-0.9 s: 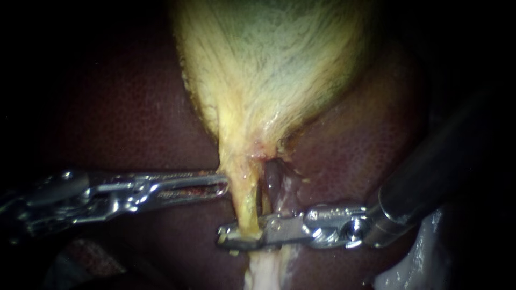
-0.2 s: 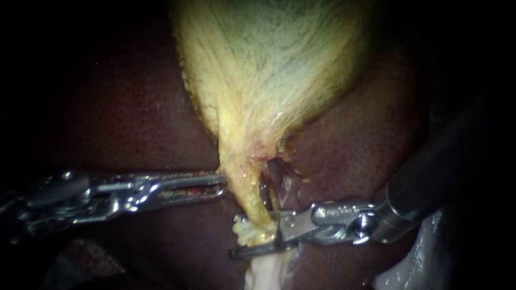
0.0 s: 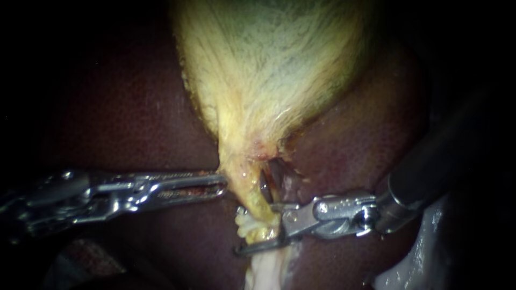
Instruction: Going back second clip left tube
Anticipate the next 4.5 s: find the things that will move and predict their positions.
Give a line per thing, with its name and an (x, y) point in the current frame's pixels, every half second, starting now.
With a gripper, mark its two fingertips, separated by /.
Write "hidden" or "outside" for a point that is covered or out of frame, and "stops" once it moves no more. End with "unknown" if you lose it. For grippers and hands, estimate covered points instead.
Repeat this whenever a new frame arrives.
white surgical clip: (252, 225) (255, 223) (255, 224) (249, 227) (243, 231) (242, 231) (245, 228) stops
left gripper: (227, 178)/(227, 189) (227, 179)/(227, 190) (227, 179)/(227, 190) (228, 179)/(228, 190) (229, 179)/(229, 190) (229, 179)/(229, 190) (227, 178)/(227, 190) (228, 178)/(228, 190) (233, 175)/(232, 188) (236, 174)/(235, 187)
right gripper: (239, 211)/(235, 252) (249, 204)/(252, 248) (250, 202)/(255, 248) (238, 209)/(241, 254) (226, 217)/(226, 261) (238, 212)/(238, 256) (267, 198)/(269, 244) (291, 181)/(294, 229) (306, 170)/(308, 220) (314, 164)/(317, 215)

